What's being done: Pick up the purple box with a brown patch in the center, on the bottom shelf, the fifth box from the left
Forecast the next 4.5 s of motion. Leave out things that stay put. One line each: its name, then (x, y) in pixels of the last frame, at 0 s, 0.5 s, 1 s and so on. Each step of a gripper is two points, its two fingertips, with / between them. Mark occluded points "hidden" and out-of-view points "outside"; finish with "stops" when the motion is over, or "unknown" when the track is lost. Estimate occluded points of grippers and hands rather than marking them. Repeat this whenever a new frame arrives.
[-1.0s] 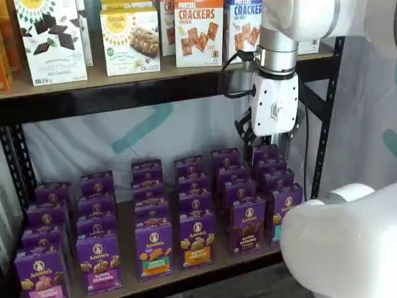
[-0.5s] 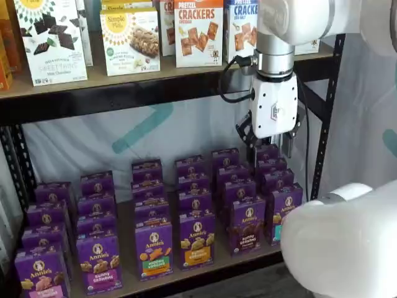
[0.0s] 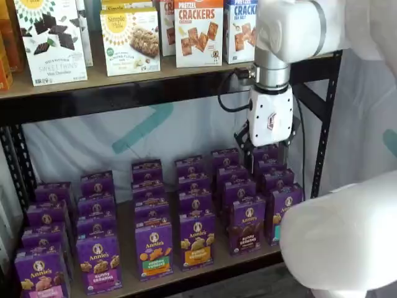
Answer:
white robot gripper with black fingers: (249, 173)/(283, 168) (246, 183)/(277, 178) (244, 190)/(273, 185) (242, 197)/(270, 192) (241, 204)/(267, 198) (239, 209)/(265, 204) (239, 212)/(265, 207) (239, 210)/(264, 205) (238, 208)/(263, 203) (238, 207)/(262, 202)

